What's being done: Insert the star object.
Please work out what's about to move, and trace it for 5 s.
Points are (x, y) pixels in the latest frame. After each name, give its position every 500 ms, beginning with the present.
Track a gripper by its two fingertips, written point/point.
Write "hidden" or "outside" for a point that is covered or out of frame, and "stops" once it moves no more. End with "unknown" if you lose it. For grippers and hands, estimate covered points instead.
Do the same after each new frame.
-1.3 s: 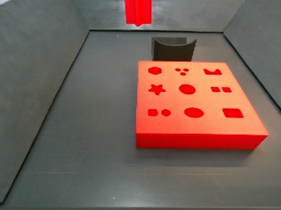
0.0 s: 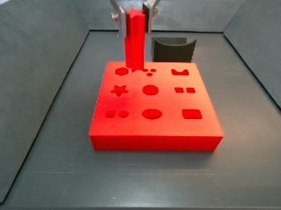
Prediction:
red star peg: (135, 41) (131, 50) (120, 54) (121, 63) (124, 71) (122, 67) (120, 70) (122, 70) (122, 70) (121, 69) (119, 69)
gripper: (145, 30)/(124, 34) (141, 40)/(121, 43) (126, 43)/(108, 48) (125, 48)/(109, 56) (129, 60)/(114, 66) (128, 56)/(113, 62) (127, 59)/(110, 64) (124, 59)/(107, 64) (129, 59)/(113, 65) (123, 60)/(106, 65) (128, 59)/(111, 65)

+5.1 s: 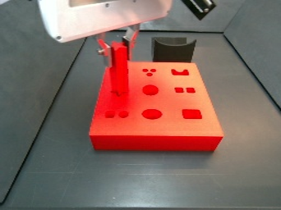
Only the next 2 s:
red star peg: (119, 69) (119, 72) (123, 82) (117, 88) (112, 95)
red board with shaped holes: (154, 102) (154, 102) (157, 102) (151, 104) (145, 107)
gripper: (126, 59)/(110, 65) (125, 61)/(109, 67) (129, 72)/(114, 77) (125, 80)/(110, 85) (116, 85)/(102, 92)

